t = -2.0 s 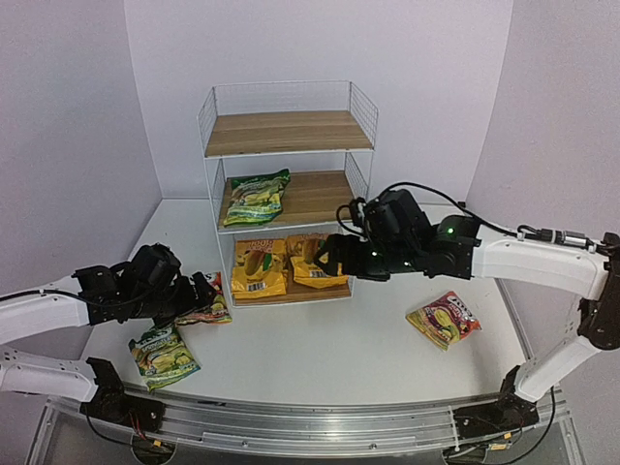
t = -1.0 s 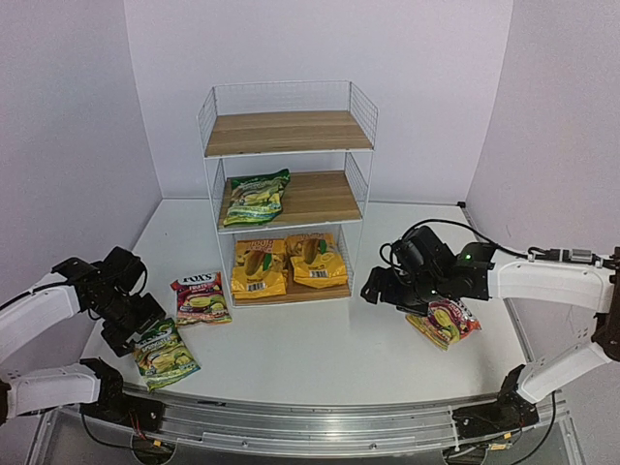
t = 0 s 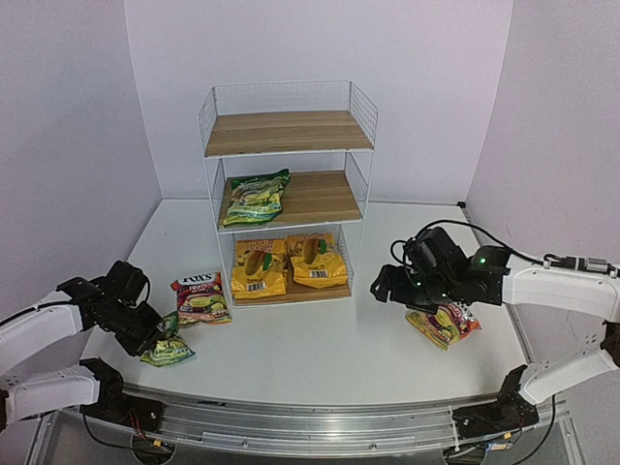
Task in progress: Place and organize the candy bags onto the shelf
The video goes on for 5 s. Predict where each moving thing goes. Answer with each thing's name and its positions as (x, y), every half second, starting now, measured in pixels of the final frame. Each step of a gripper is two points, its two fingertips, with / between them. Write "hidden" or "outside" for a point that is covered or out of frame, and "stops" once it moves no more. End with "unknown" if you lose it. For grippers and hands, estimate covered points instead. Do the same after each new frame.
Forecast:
green candy bag: (165, 341) (209, 317) (262, 317) (284, 299) (296, 288) (311, 273) (310, 217) (317, 198) (324, 200) (335, 199) (324, 194)
robot's left gripper: (160, 341)/(162, 338) (208, 315)/(209, 314) (261, 314)/(263, 313) (276, 302)/(278, 300) (277, 298)/(281, 294) (223, 304)/(253, 279) (199, 301)/(230, 278) (199, 299)/(231, 277) (200, 299)/(231, 276) stops
robot's right gripper: (372, 289)/(407, 299) (320, 308)/(347, 312) (276, 324)/(301, 328) (286, 333)/(306, 335) (289, 320)/(294, 321) (316, 302)/(317, 302) (321, 220)/(323, 221) (312, 208)/(314, 209) (341, 206)/(349, 211) (354, 213)/(357, 215) (342, 201)/(344, 203)

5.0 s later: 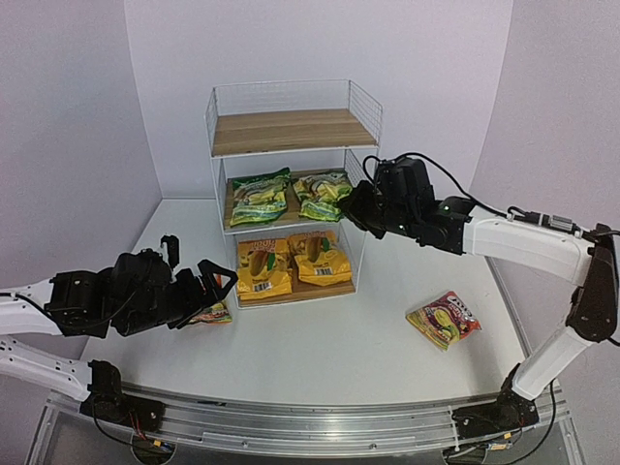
red Fox's candy bag: (201, 299) (201, 299) (201, 299) (201, 299) (201, 299) (201, 298) (168, 250) (157, 96) (255, 82) (291, 104) (260, 101)
robot's left gripper: (204, 300)/(235, 278) (203, 300)/(234, 278) (195, 301)/(225, 278) (173, 301)/(206, 277) (159, 298)/(184, 274) (185, 291)/(187, 290) (154, 227)/(155, 225) (140, 64)/(140, 62) (258, 54)/(259, 52) (281, 80)/(282, 78) (246, 75)/(251, 70)
robot's right gripper: (342, 203)/(344, 205) (335, 186)/(346, 197) (340, 186)/(359, 207) (322, 197)/(334, 208) (325, 198)/(341, 209) (370, 222)/(388, 238) (356, 255)/(376, 265) (364, 255)/(383, 263) (373, 253)/(393, 262) (379, 255)/(399, 265) (375, 259)/(397, 269)

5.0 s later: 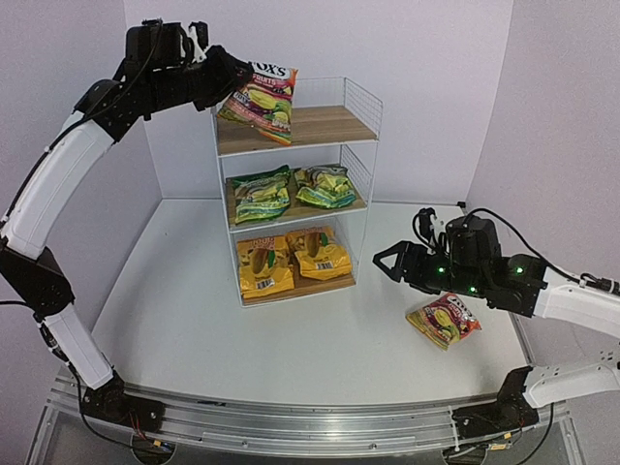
red Fox's candy bag: (260, 101) (253, 124) stops
red and yellow Fox's candy bag: (444, 320) (444, 320) (444, 320) (444, 320) (445, 318) (443, 217) (387, 107) (318, 99) (320, 121) stops
robot's left gripper: (246, 75)/(251, 70) (212, 70)/(243, 41) (168, 96)/(202, 65) (139, 242)/(174, 217) (142, 270)/(175, 246) (145, 269)/(178, 246) (146, 269)/(179, 246) (147, 270)/(180, 247) (147, 270)/(180, 247) (149, 272)/(183, 250) (152, 279)/(186, 258)
robot's right gripper: (375, 259)/(397, 269) (377, 255)/(399, 265) (425, 244)/(461, 262) (452, 321)/(478, 343) (448, 330)/(453, 335) (456, 232)/(457, 233) (398, 102)/(399, 102) (332, 101)/(333, 101) (340, 107)/(357, 110) (352, 120)/(371, 130) (299, 135)/(322, 144)

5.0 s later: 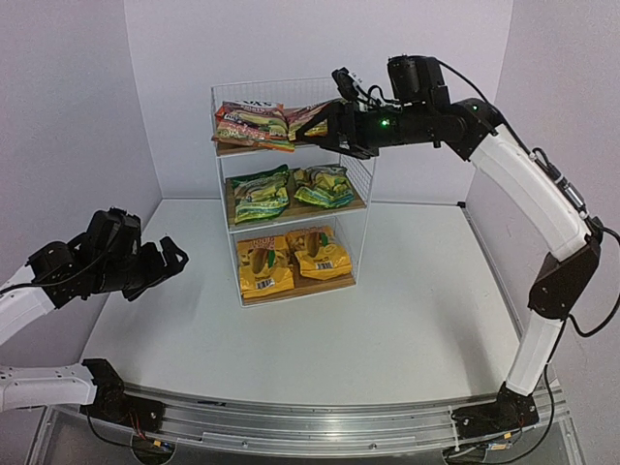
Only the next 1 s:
robot's right gripper: (299, 135)/(322, 144) (304, 128)/(329, 139) (373, 226)/(405, 235)

